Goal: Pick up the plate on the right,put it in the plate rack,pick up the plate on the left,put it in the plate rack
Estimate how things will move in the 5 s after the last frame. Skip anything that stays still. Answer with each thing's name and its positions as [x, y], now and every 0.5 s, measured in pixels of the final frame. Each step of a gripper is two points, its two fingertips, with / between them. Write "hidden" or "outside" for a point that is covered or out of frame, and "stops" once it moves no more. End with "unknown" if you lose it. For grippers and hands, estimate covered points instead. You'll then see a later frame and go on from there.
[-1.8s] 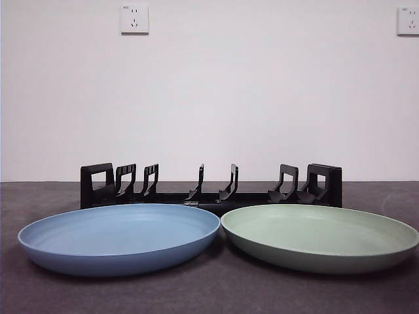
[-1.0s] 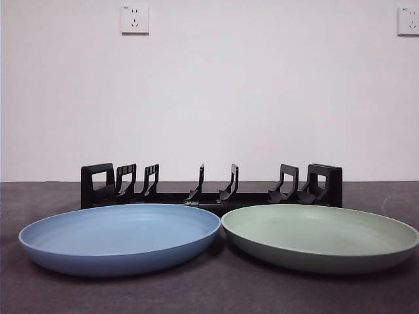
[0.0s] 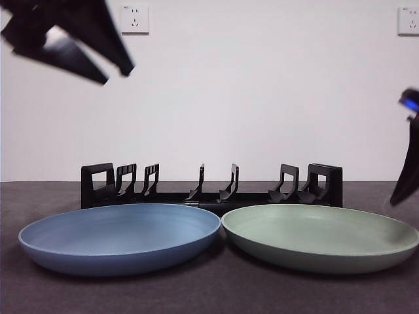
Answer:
green plate: [319, 238] [323, 238] [327, 225] [303, 175] [269, 144] [250, 130] [238, 140] [223, 94] [181, 61] [159, 79] [145, 104]
left gripper: [129, 73]/[105, 82] [138, 68]/[120, 72] [151, 61]/[140, 61] [187, 77]/[195, 66] [206, 152]/[222, 116] [221, 147]/[226, 124] [218, 150]/[222, 131] [240, 82]/[244, 71] [196, 23]/[192, 19] [166, 31]/[158, 30] [152, 60]/[144, 59]
right gripper: [392, 204]/[418, 226] [401, 227]/[418, 242] [406, 232]/[418, 241] [379, 174]/[391, 182] [341, 141]/[353, 151] [334, 124]/[346, 140] [296, 105]/[325, 124] outside outside outside outside

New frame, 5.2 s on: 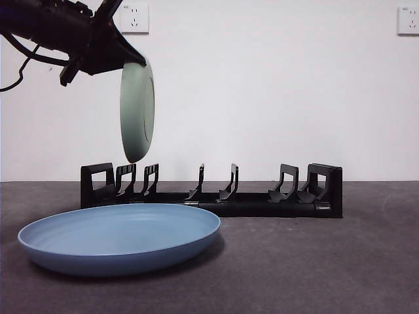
green plate: [137, 109] [138, 127] [137, 143] [140, 147] stops
blue plate: [120, 239] [120, 239] [120, 239] [120, 239] [120, 239] [120, 239] [120, 239] [120, 239] [132, 210] [161, 138] [181, 100]
left gripper: [146, 65]/[138, 63] [148, 85]/[140, 84] [150, 98]/[137, 103] [155, 81]/[133, 98] [163, 31]/[133, 59] [118, 17]/[87, 38] [63, 58]/[64, 57] [64, 64]/[75, 56] [77, 75]/[97, 62] [94, 112]/[135, 86] [124, 115]/[148, 87]
right gripper: outside outside outside outside outside [281, 41]/[338, 90] [224, 147]/[273, 184] [207, 215]/[237, 234] [218, 199]/[233, 209] [251, 147]/[261, 156] [275, 110]/[283, 122]

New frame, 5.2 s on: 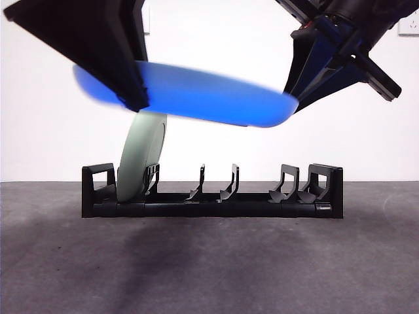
blue plate: [185, 94] [200, 82] [235, 42] [233, 67] [231, 93] [227, 110] [223, 125] [220, 140] [226, 150] [230, 153] [230, 153]
left gripper: [139, 109]/[147, 82] [180, 87]/[182, 63] outside [247, 40]/[238, 38] [245, 52]/[236, 50] [242, 70]/[234, 68] [240, 86]/[232, 84] [240, 102]/[231, 101] [245, 104]/[228, 109] [251, 64]/[231, 74] [257, 7]/[239, 17]
right gripper: [282, 99]/[290, 114] [278, 49]/[305, 90] outside outside outside outside outside outside outside outside outside

